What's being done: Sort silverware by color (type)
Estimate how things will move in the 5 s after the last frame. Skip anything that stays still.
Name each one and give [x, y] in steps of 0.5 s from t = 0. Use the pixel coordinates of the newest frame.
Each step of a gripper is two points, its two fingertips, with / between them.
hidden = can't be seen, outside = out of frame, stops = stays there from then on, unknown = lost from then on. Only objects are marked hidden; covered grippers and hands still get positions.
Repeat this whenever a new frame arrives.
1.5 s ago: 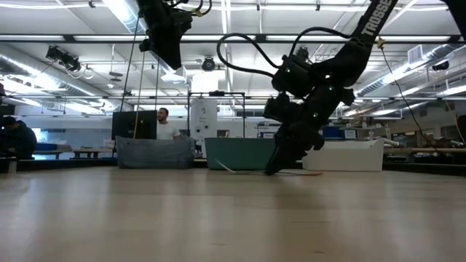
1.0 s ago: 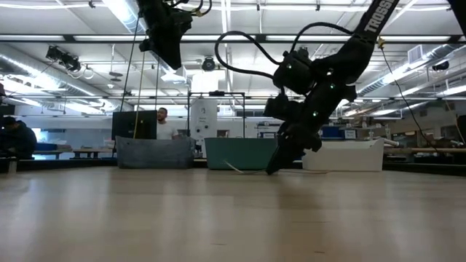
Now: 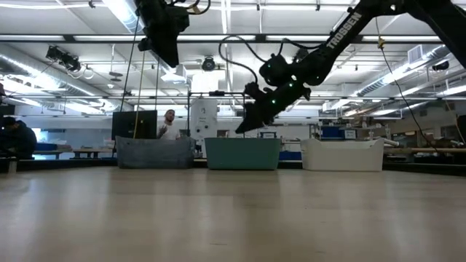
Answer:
robot's left gripper: [173, 68]/[176, 65] [166, 63]/[168, 61] [153, 68]/[156, 65] [135, 86]/[137, 83] [128, 109]/[130, 106] [122, 130]/[123, 128] [116, 138]/[116, 138] [116, 138]/[116, 138] [117, 138]/[117, 138] [130, 102]/[131, 101] [131, 76]/[131, 74]
robot's right gripper: [236, 129]/[237, 129] [245, 134]/[247, 134] [262, 50]/[264, 52] [295, 40]/[297, 43] [313, 64]/[315, 69] [325, 94]/[326, 99] [333, 110]/[334, 114] [334, 110]/[334, 114] [335, 101]/[335, 104] [353, 44]/[351, 49] [368, 21]/[366, 26]

